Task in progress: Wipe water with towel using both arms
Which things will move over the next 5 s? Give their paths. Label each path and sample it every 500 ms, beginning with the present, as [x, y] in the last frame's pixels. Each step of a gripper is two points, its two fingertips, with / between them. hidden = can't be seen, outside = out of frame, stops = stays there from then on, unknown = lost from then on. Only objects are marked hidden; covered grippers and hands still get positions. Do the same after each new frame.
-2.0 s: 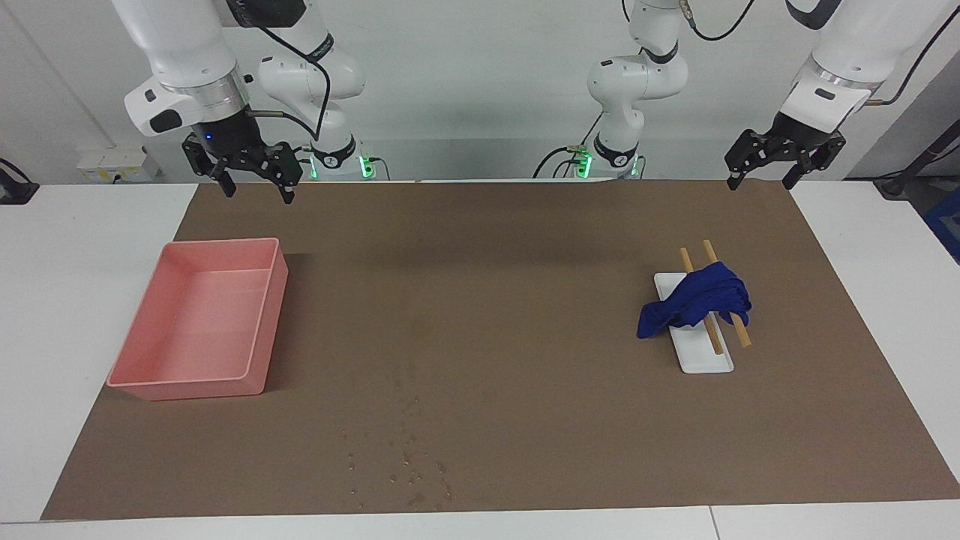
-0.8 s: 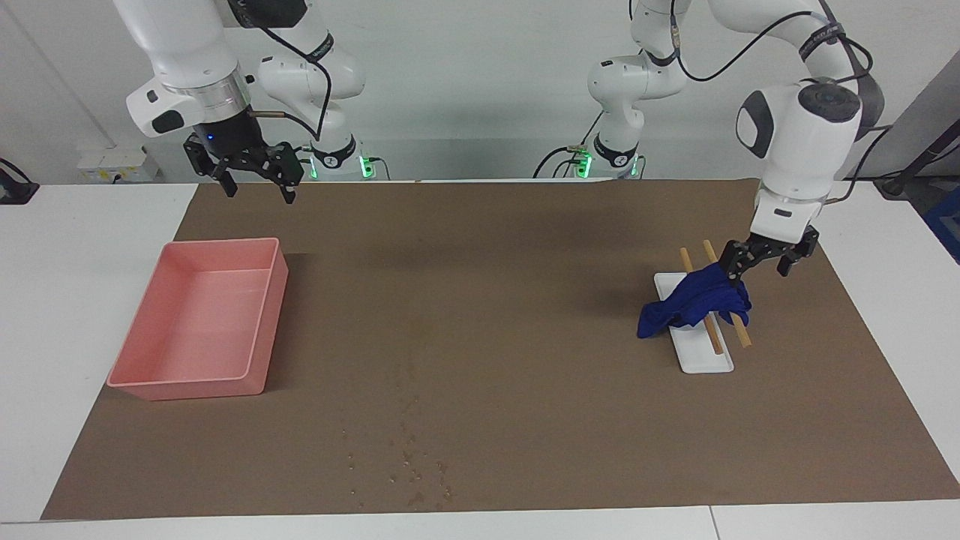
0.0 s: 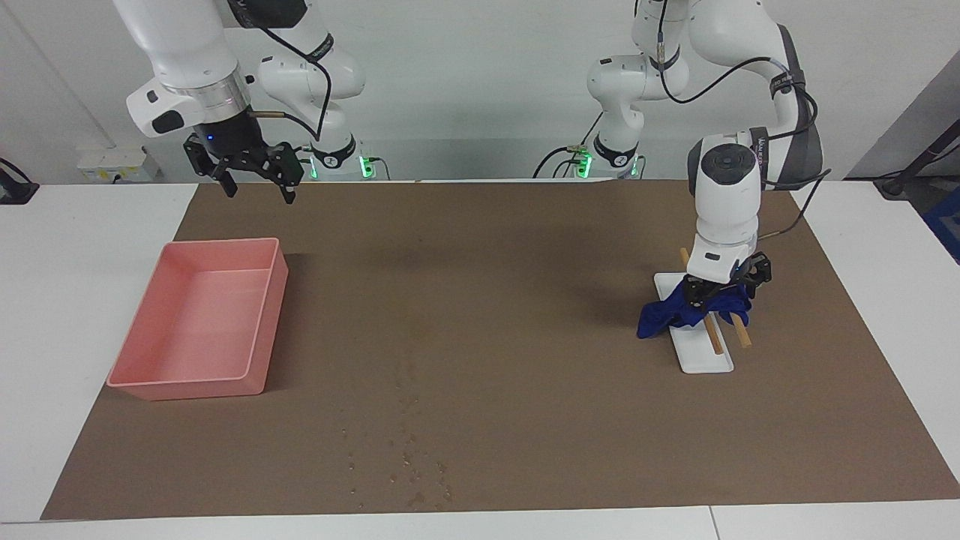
blue towel: [698, 301] [698, 303] [698, 303] [698, 303] [698, 303] [698, 304] [705, 300] [668, 255] [603, 231] [526, 229] [511, 237]
left gripper: [230, 197]/[290, 202] [230, 197]/[290, 202] [230, 197]/[290, 202] [230, 197]/[290, 202] [230, 197]/[290, 202] [230, 197]/[290, 202] [231, 197]/[290, 202] [244, 197]/[301, 205] [332, 195]/[375, 210] [444, 192]/[467, 211] [480, 199]/[490, 214]
right gripper: [698, 307]/[749, 294] [705, 307]/[740, 295] [710, 306]/[733, 297] [712, 306]/[732, 297] [714, 303]/[733, 294] [718, 301]/[730, 295] [711, 284]/[719, 281] [692, 238]/[697, 234] [634, 209]/[638, 203] [556, 206]/[558, 200] [537, 212]/[539, 206]

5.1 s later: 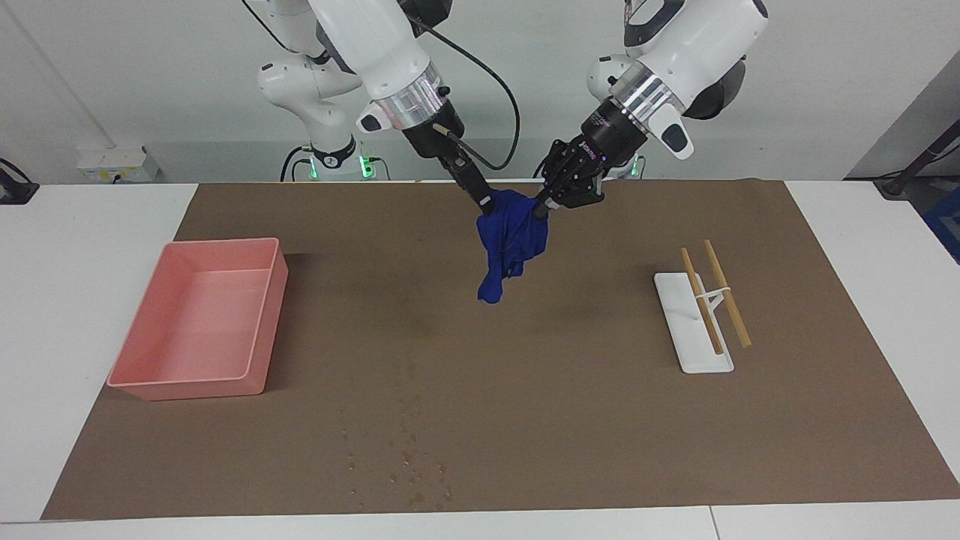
blue towel: [510, 239] [498, 237] [500, 237] [498, 237] [456, 276] [423, 367] [390, 424] [401, 421] [409, 389] [418, 356] [417, 343]
left gripper: [483, 199]/[492, 214] [497, 206]/[504, 225] [497, 211]/[503, 226] [492, 220]/[497, 226] [454, 261]/[459, 267] [423, 346]/[428, 351] [392, 406]/[398, 409] [403, 397]/[408, 400] [407, 363]/[413, 366] [413, 331]/[419, 335] [413, 318]/[419, 321]
right gripper: [535, 213]/[537, 207] [516, 196]/[517, 190] [513, 191]/[513, 185] [517, 196]/[512, 187] [558, 222]/[552, 198] [632, 232]/[656, 215] [691, 223]/[743, 219] [707, 217]/[764, 218] stops

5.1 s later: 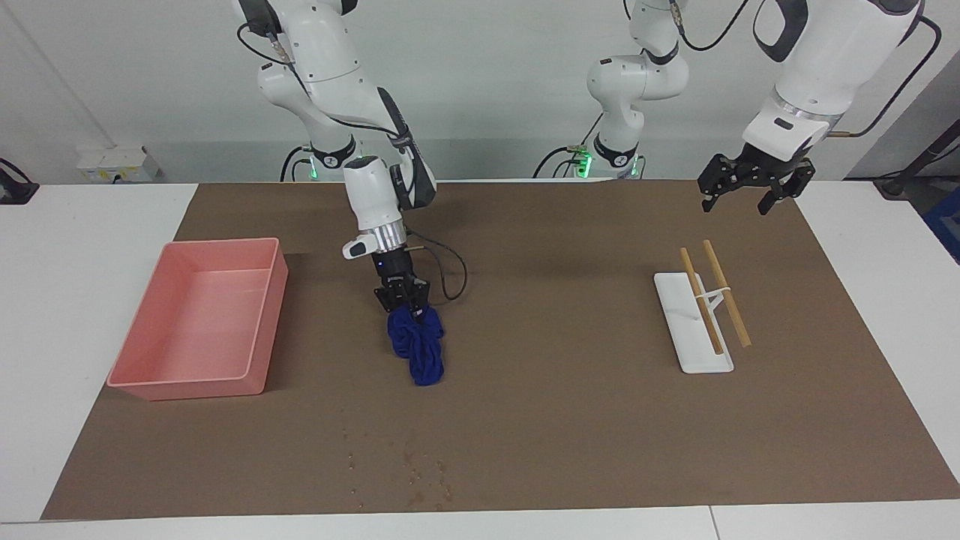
blue towel: [417, 342] [416, 339] [417, 335] [419, 328] [422, 321] [421, 318] [419, 314] [418, 310] [418, 308] stops
left gripper: [413, 316]/[418, 320] [411, 311]/[417, 314] [413, 309]/[419, 312] [415, 304]/[421, 307] [417, 299]/[423, 301] [416, 296]/[422, 299] [415, 293]/[421, 296] [414, 291]/[420, 294] stops

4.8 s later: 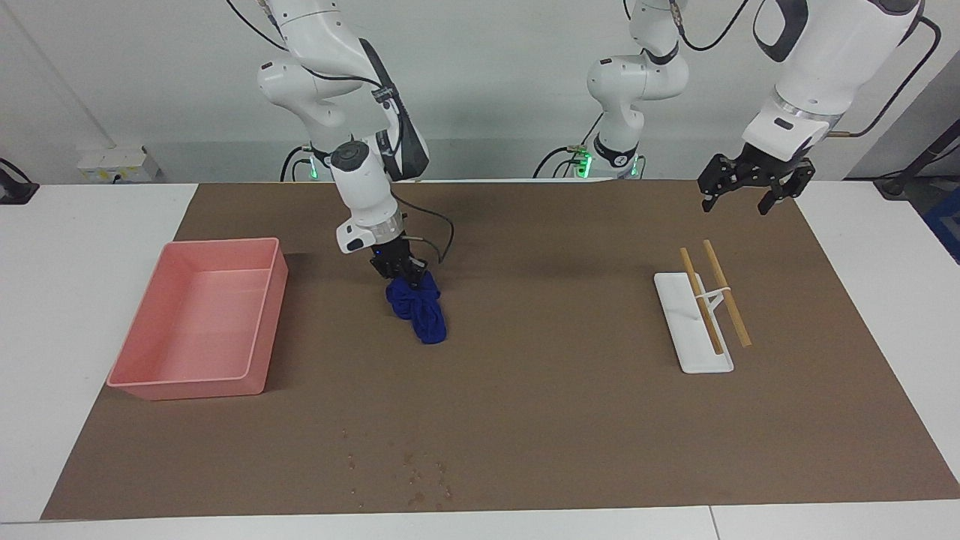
blue towel: [417, 303] [416, 300] [414, 296] [413, 293] [403, 278] [380, 268] [292, 276] [230, 285] [228, 305] stops
left gripper: [413, 285]/[418, 288] [412, 282]/[418, 285] [411, 278]/[417, 281] [410, 275]/[416, 278] [400, 260]/[406, 263] [376, 250]/[382, 251] [288, 257]/[294, 258] [221, 272]/[227, 271] [226, 297]/[233, 295] [205, 282]/[250, 292] [221, 251]/[276, 255]

